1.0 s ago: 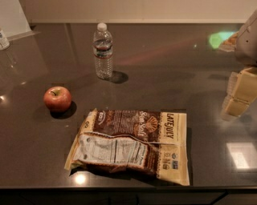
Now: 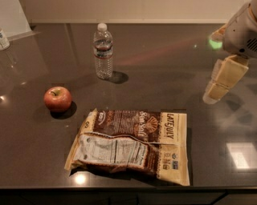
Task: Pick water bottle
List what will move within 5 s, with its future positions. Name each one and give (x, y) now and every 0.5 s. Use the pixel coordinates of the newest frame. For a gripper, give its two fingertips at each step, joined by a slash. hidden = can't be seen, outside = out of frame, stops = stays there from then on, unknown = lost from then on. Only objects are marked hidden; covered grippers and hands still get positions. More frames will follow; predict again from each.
clear plastic water bottle: (103, 52) (103, 52) (103, 52) (103, 52) (103, 52) (103, 52) (103, 52) (103, 52) (103, 52) (105, 49) (106, 46)
robot gripper: (208, 101)/(211, 38) (190, 88)/(198, 34) (171, 77)/(182, 30) (151, 71)/(164, 28) (134, 67)/(148, 29) (119, 65)/(134, 29) (110, 65)/(123, 31) (100, 65)/(112, 33) (95, 62)/(102, 38) (96, 54)/(101, 37) (97, 47)/(100, 36)

